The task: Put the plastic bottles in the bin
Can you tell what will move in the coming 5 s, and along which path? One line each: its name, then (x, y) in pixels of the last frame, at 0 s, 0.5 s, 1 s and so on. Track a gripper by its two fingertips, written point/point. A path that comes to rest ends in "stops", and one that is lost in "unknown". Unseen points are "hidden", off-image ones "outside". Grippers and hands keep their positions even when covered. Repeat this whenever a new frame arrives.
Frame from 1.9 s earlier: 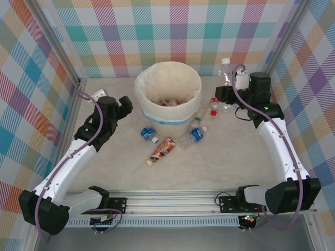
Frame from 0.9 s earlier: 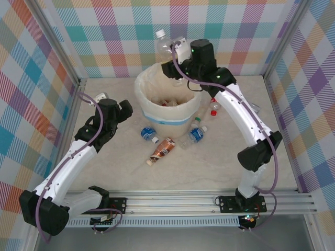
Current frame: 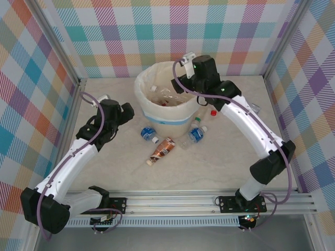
brown-label bottle: (162, 151) (162, 151) (162, 151) (162, 151) (162, 151) (163, 150) (161, 140) (153, 115) (153, 90) (160, 73) (160, 73)
robot's left gripper: (108, 117)/(126, 108) (113, 130)/(130, 121) (119, 143)/(135, 134) (139, 148)/(156, 144) (153, 151)/(170, 156) (159, 151)/(172, 158) (160, 147)/(169, 151) (153, 131)/(163, 135) (144, 91)/(155, 91) (151, 69)/(163, 70) (146, 76)/(165, 78)
robot's right gripper: (176, 79)/(194, 70) (181, 95)/(200, 86) (198, 115)/(217, 113) (199, 120)/(217, 123) (198, 120)/(216, 123) (199, 119)/(216, 122) (200, 118)/(217, 122) (200, 117)/(218, 121) (201, 116)/(219, 120) (204, 113)/(221, 118) (207, 112)/(225, 117)

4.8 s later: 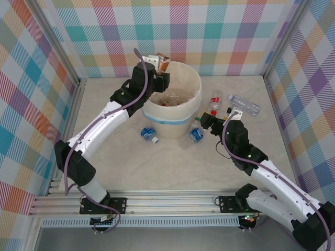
brown-label bottle: (160, 70) (161, 79) (162, 89) (162, 99) stops
blue-label water bottle: (192, 138) (192, 138) (192, 138) (192, 138) (192, 138) (194, 139) (198, 136) (206, 125) (212, 107) (195, 83) (180, 81)
robot's left gripper: (149, 72)/(164, 74) (144, 75)/(164, 77) (139, 85)/(160, 84) (123, 103)/(142, 97) (110, 119)/(124, 107) (110, 122)/(123, 109) (111, 123)/(124, 110) (116, 124)/(128, 111) (117, 126)/(129, 113) (118, 130)/(128, 115) (118, 131)/(129, 117)
robot's right gripper: (206, 113)/(224, 118) (208, 112)/(226, 117) (206, 116)/(223, 122) (202, 126)/(216, 136) (194, 131)/(207, 142) (189, 132)/(200, 142) (191, 135)/(199, 142) (199, 124)/(209, 128) (208, 106)/(219, 108) (188, 79)/(199, 78) (174, 73)/(186, 71)

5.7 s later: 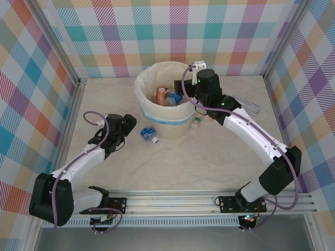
blue-label water bottle: (147, 132) (147, 132) (147, 132) (147, 132) (145, 133) (140, 134) (131, 127) (126, 111) (135, 98) (151, 92) (166, 86)
robot's left gripper: (120, 134)/(131, 120) (127, 134)/(137, 120) (133, 131)/(143, 117) (134, 133)/(144, 120) (138, 130)/(144, 121) (131, 131)/(138, 123) (120, 126)/(127, 118) (110, 103)/(119, 96) (127, 77)/(136, 73) (147, 66)/(155, 62) (154, 76)/(166, 68)
robot's right gripper: (179, 81)/(197, 77) (188, 90)/(209, 86) (204, 107)/(226, 105) (209, 107)/(231, 107) (207, 108)/(229, 107) (205, 109)/(227, 108) (202, 109)/(224, 108) (201, 109)/(222, 108) (201, 109)/(222, 108) (201, 109)/(222, 108) (203, 109)/(224, 108)

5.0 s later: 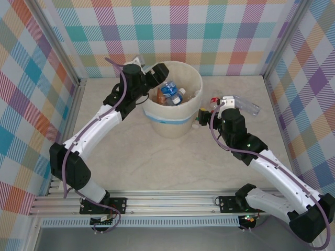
blue-label water bottle: (166, 86) (180, 84) (184, 86) (186, 87) (184, 89) (183, 89) (183, 89) (183, 89) (184, 89) (187, 88) (188, 87)
clear bluish bottle: (245, 105) (245, 105) (245, 105) (245, 105) (245, 105) (244, 104) (244, 104) (244, 98) (234, 82) (213, 73) (194, 76)
robot's left gripper: (154, 76)/(166, 68) (160, 81)/(174, 74) (170, 84)/(185, 78) (148, 88)/(164, 83) (124, 101)/(142, 94) (108, 111)/(124, 100) (114, 112)/(130, 101) (121, 112)/(136, 102) (130, 110)/(145, 102) (135, 111)/(149, 104) (138, 111)/(151, 104)
robot's right gripper: (203, 109)/(224, 108) (202, 109)/(224, 108) (204, 109)/(225, 108) (222, 105)/(241, 106) (235, 101)/(252, 99) (237, 106)/(252, 100) (238, 109)/(247, 107) (240, 101)/(250, 101) (227, 88)/(235, 89) (202, 74)/(210, 71) (174, 73)/(183, 70)

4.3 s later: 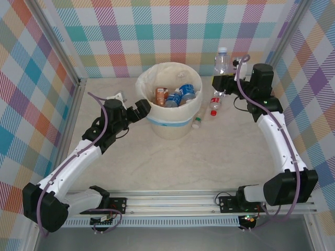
clear bluish bottle: (221, 72) (202, 75) (183, 78) (174, 79) stops
red-capped bottle: (216, 102) (216, 102) (216, 102) (216, 102) (216, 102) (216, 102) (216, 102) (219, 101) (221, 99) (208, 76) (176, 86)
robot's left gripper: (132, 111)/(147, 103) (140, 110)/(154, 104) (133, 111)/(147, 104) (132, 112)/(146, 104) (129, 115)/(143, 106) (128, 117)/(142, 108) (124, 117)/(139, 108) (125, 117)/(139, 108) (125, 117)/(139, 108) (127, 116)/(141, 107) (124, 118)/(137, 107)
robot's right gripper: (213, 78)/(220, 76) (184, 73)/(190, 69) (166, 80)/(179, 75) (178, 78)/(198, 72) (218, 83)/(236, 88) (212, 96)/(227, 101) (213, 97)/(224, 101) (213, 100)/(222, 104) (219, 92)/(228, 96) (206, 65)/(215, 64) (156, 71)/(168, 67)

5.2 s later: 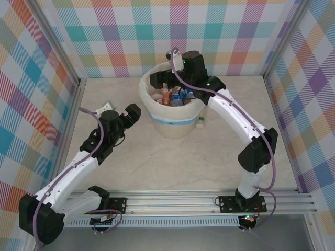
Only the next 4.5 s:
blue-label water bottle: (190, 87) (190, 87) (190, 87) (190, 91) (191, 94) stops
clear bluish bottle: (173, 76) (173, 76) (173, 76) (177, 77) (181, 77) (181, 77) (183, 76) stops
clear bottle with green band: (202, 115) (202, 115) (202, 115) (204, 115) (206, 116) (224, 106) (215, 73) (186, 78) (183, 82) (182, 85)
robot's left gripper: (122, 118)/(135, 107) (130, 119)/(143, 109) (131, 119)/(144, 110) (128, 120)/(141, 110) (130, 121)/(143, 112) (138, 120)/(151, 111) (141, 120)/(154, 111) (127, 120)/(141, 110) (91, 128)/(108, 117) (87, 140)/(104, 130)
robot's right gripper: (152, 77)/(167, 72) (197, 77)/(217, 74) (210, 110)/(227, 115) (199, 103)/(213, 109) (202, 109)/(211, 113) (219, 96)/(230, 99) (208, 64)/(219, 61) (174, 71)/(186, 63) (201, 81)/(221, 73) (234, 122)/(253, 126)

